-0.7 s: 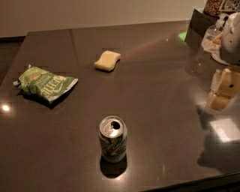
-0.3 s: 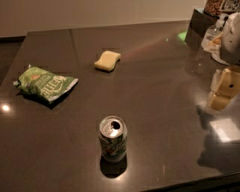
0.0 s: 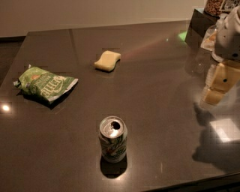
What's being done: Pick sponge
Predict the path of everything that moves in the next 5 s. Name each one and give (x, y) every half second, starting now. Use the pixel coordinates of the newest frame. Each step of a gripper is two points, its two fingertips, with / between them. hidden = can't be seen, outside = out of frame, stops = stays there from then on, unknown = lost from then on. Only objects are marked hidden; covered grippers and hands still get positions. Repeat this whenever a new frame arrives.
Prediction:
robot gripper: (205, 108)/(201, 47) (186, 92)/(190, 41) (166, 83)/(176, 39) (147, 78)/(161, 40) (132, 78)/(147, 44) (123, 78)/(139, 46) (114, 78)/(132, 49) (107, 78)/(125, 52) (101, 79)/(120, 54) (102, 75)/(116, 56) (105, 70)/(111, 59)

